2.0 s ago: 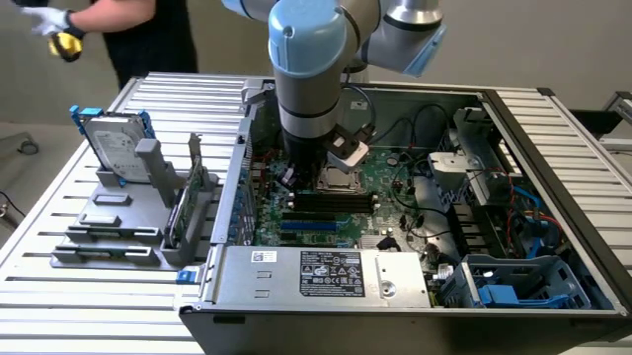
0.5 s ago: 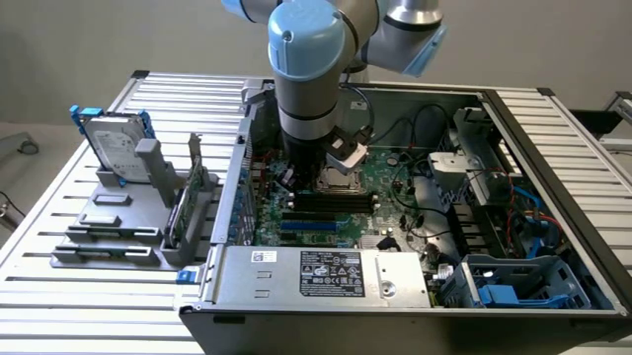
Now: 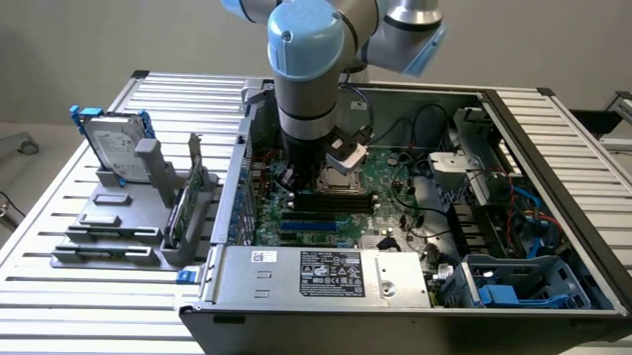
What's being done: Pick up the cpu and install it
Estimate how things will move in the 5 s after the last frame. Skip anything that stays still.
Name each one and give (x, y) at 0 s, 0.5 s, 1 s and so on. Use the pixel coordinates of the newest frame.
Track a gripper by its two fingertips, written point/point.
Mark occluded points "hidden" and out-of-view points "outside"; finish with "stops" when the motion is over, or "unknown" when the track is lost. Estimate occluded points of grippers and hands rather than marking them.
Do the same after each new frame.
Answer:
gripper: (311, 187)/(311, 187) (311, 187)/(311, 187) (311, 186)/(311, 186) (311, 186)/(311, 186) (311, 186)/(311, 186) (311, 186)/(311, 186) (311, 185)/(311, 184) (311, 184)/(311, 184) (311, 184)/(311, 184) (310, 181)/(310, 181) (310, 173)/(310, 173)

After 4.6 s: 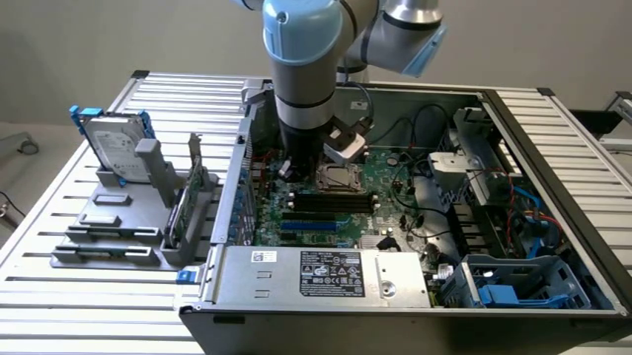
gripper: (310, 180)/(310, 180) (310, 172)/(311, 171) (312, 167)/(312, 167) (315, 167)/(315, 167) (316, 167)/(316, 167) (317, 167)/(318, 167) (319, 168)/(319, 168) (320, 169)/(320, 169) (321, 171)/(321, 171) (321, 174)/(321, 174) (321, 178)/(321, 177)

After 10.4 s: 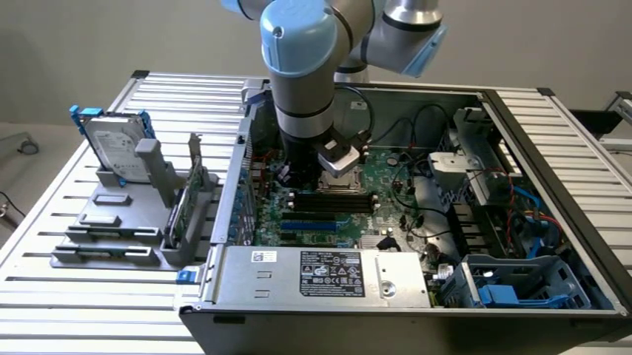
gripper: (313, 187)/(313, 187) (313, 187)/(313, 187) (313, 188)/(313, 187) (313, 188)/(313, 188) (313, 188)/(313, 188) (313, 189)/(313, 189) (313, 184)/(313, 184) (313, 177)/(314, 177) (313, 169)/(313, 169) (312, 164)/(312, 164) (311, 161)/(311, 160)

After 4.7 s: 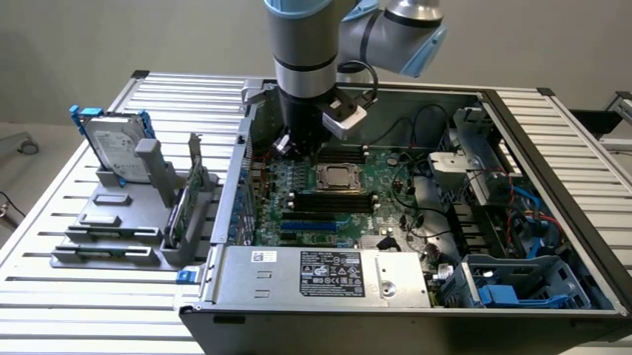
gripper: (311, 162)/(311, 162) (310, 160)/(310, 159) (309, 157)/(309, 157) (307, 154)/(308, 154) (306, 152)/(306, 152) (304, 151)/(304, 151) stops

